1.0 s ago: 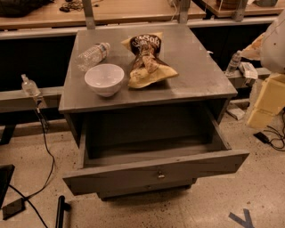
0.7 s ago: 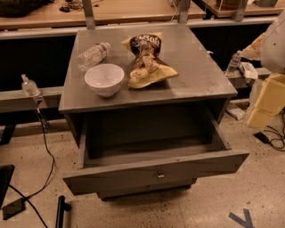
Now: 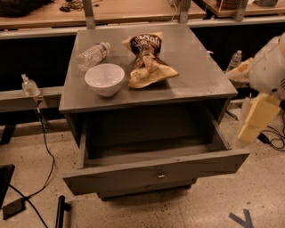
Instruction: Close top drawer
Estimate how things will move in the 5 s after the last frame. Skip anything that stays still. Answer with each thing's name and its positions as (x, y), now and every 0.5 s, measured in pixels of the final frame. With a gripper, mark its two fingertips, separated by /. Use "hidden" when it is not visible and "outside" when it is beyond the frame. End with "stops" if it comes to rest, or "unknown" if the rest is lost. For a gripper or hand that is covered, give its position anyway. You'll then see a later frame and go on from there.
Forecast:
robot gripper with yellow fingers: (226, 75)/(239, 144) (206, 110)/(214, 173) (198, 130)/(204, 192) (190, 149)/(199, 195) (182, 168)/(194, 198) (180, 188)/(182, 194) (177, 195)/(180, 199) (176, 198)/(179, 203) (176, 198)/(179, 202) (177, 187)/(179, 191) (179, 175)/(181, 179)

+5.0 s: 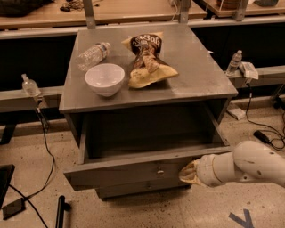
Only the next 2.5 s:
gray wooden top drawer: (153, 146) (151, 138) (150, 128) (148, 118) stops
robot gripper with yellow fingers: (179, 175)/(181, 179) (173, 166)/(175, 170) (168, 156)/(170, 160) (166, 151)/(168, 155) (161, 141)/(162, 144) (162, 141)/(164, 145)

